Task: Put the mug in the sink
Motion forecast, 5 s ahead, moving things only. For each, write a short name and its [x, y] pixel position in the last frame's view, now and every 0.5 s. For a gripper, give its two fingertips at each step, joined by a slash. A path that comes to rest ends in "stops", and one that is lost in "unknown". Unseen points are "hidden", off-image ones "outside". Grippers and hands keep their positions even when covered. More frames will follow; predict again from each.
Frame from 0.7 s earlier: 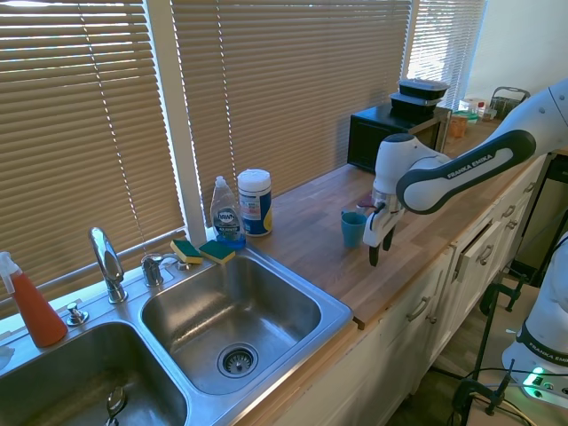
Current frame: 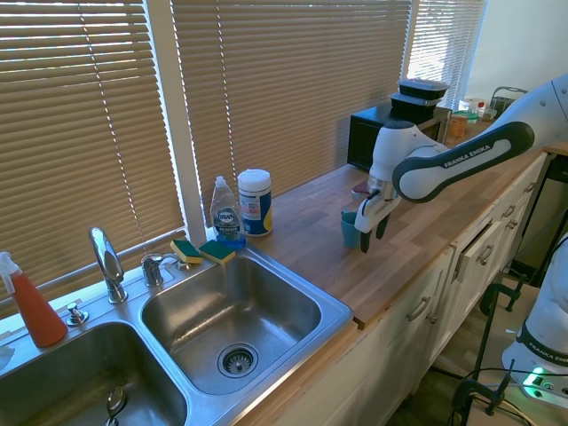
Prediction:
teal mug: [353, 229] [353, 229] [353, 229] [353, 229] [351, 230] [348, 232] [345, 233] [332, 231] [306, 240] [270, 267] [251, 290]
gripper: [378, 235]/[364, 248] [364, 215]/[347, 225] [355, 219]/[336, 227] [349, 232]/[330, 240] [347, 234]/[330, 241] [344, 236]/[335, 240] [338, 237]/[337, 237] [324, 235]/[324, 235] [293, 249]/[293, 249] [260, 272]/[260, 272] [234, 305]/[234, 305]

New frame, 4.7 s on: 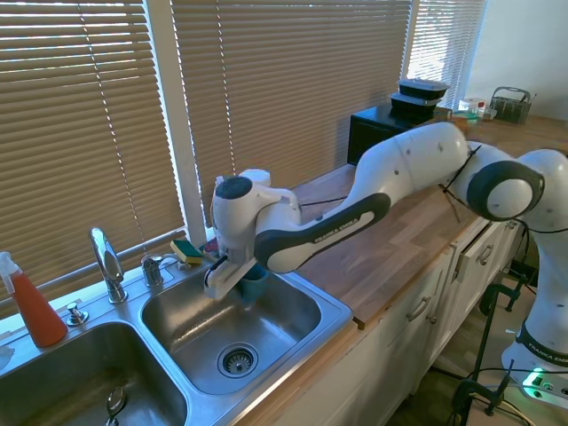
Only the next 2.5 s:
teal mug: [252, 282] [249, 296] [246, 310] [244, 321] stops
gripper: [243, 291]/[242, 291] [231, 310]/[231, 310] [238, 324]/[238, 324] [239, 330]/[239, 330] [238, 319]/[233, 325] [234, 300]/[220, 313]

